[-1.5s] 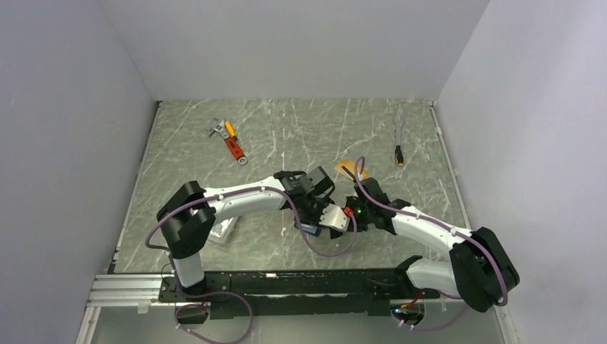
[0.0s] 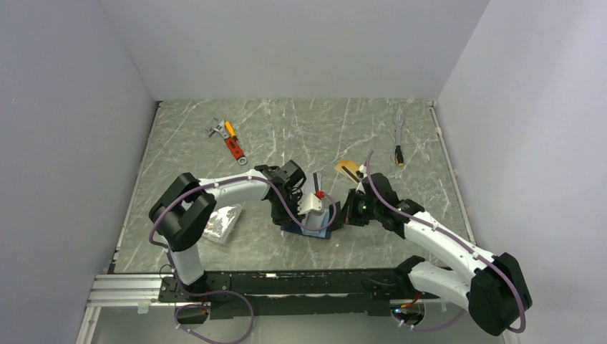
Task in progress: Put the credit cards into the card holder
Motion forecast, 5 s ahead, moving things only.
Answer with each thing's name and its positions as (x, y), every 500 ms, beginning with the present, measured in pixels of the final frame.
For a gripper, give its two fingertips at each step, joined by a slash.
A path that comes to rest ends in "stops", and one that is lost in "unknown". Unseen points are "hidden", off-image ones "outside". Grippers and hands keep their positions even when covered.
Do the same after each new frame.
black credit card: (337, 216) (335, 224) (332, 232) (331, 238) (332, 239) (332, 240) (330, 236) (321, 225) (311, 221) stops
robot's left gripper: (287, 222)/(287, 227) (287, 221)/(286, 226) (286, 221)/(286, 225) (286, 221)/(286, 225) (287, 222)/(286, 225) (287, 222)/(287, 226) (287, 222)/(287, 225) (284, 208)/(284, 212) (280, 196)/(285, 215) (285, 213)/(292, 219) (285, 217)/(292, 221)
robot's right gripper: (336, 219)/(336, 220) (330, 227)/(330, 227) (331, 235)/(331, 235) (333, 238)/(333, 238) (333, 239)/(333, 239) (334, 242)/(334, 243) (329, 239)/(329, 239) (318, 226)/(318, 226) (312, 223)/(312, 223) (313, 225)/(313, 225) (315, 226)/(315, 226)

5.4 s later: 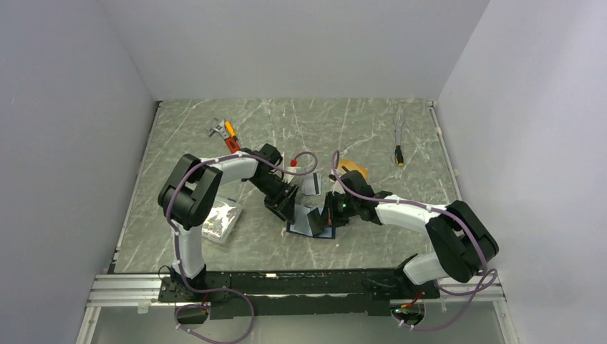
black credit card: (316, 222) (314, 222) (312, 222) (312, 222) (320, 226) (332, 235) (335, 240) (335, 242) (333, 241) (331, 237) (328, 231)
robot's right gripper: (317, 225)/(317, 225) (314, 225)/(315, 225) (312, 226)/(313, 226) (312, 226)/(312, 226) (320, 223)/(320, 223) (336, 243)/(336, 243) (336, 244)/(336, 244) (336, 246)/(336, 246) (334, 245)/(334, 245) (333, 241)/(333, 241) (330, 234)/(330, 234)

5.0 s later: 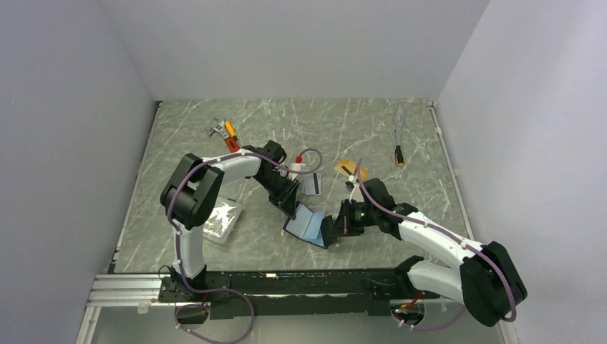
black credit card: (328, 231) (318, 226) (315, 224) (315, 230) (313, 231) (310, 225) (311, 227) stops
robot's left gripper: (294, 217)/(295, 218) (293, 213)/(297, 214) (291, 216)/(291, 216) (286, 224)/(286, 224) (284, 221)/(284, 221) (275, 207)/(288, 211) (270, 157)/(282, 176) (247, 135)/(259, 160) (267, 180)/(266, 208) (289, 212)/(274, 235) (288, 228)/(279, 238)
robot's right gripper: (329, 234)/(329, 234) (319, 230)/(319, 230) (314, 226)/(314, 226) (316, 231)/(316, 231) (314, 236)/(314, 236) (310, 229)/(311, 229) (312, 230)/(312, 230) (314, 230)/(314, 230) stops

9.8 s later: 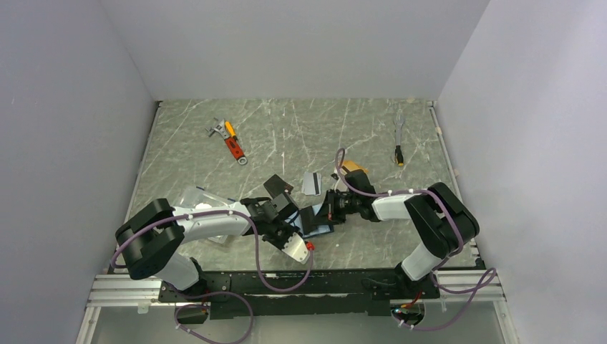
robot's left gripper: (287, 236)/(284, 241) (287, 237)/(284, 241) (286, 237)/(284, 240) (285, 236)/(284, 239) (284, 235)/(283, 237) (283, 233)/(282, 236) (279, 225)/(275, 233) (278, 193)/(277, 201) (295, 176)/(295, 183) (305, 184)/(305, 190) (306, 186)/(305, 192)
robot's right gripper: (311, 223)/(312, 223) (307, 225)/(311, 226) (314, 221)/(321, 222) (318, 216)/(320, 216) (310, 220)/(310, 220) (306, 224)/(306, 224) (314, 207)/(317, 207) (322, 218)/(323, 218) (332, 186)/(337, 188) (323, 182)/(328, 184) (322, 178)/(328, 181)

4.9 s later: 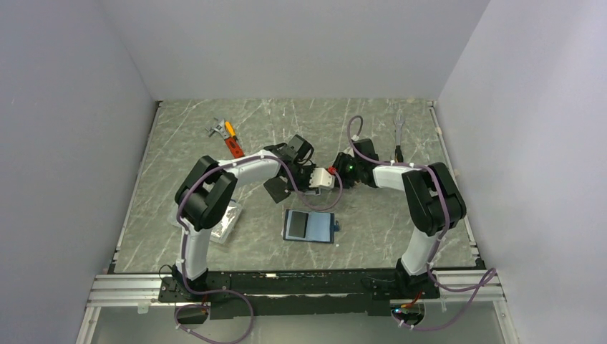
robot's left gripper: (306, 186)/(305, 192) (307, 187)/(305, 192) (306, 193)/(304, 197) (302, 174)/(301, 178) (296, 189)/(295, 193) (297, 186)/(296, 190) (298, 182)/(298, 185) (298, 183)/(297, 186) (298, 183)/(297, 186) (298, 184)/(298, 186) (305, 165)/(305, 169)
robot's right gripper: (323, 180)/(329, 183) (319, 171)/(326, 174) (318, 173)/(324, 176) (318, 173)/(324, 176) (314, 184)/(319, 187) (312, 184)/(317, 186) (312, 184)/(316, 187) (312, 185)/(316, 188) (308, 189)/(311, 191) (308, 191)/(308, 191) (315, 186)/(315, 186)

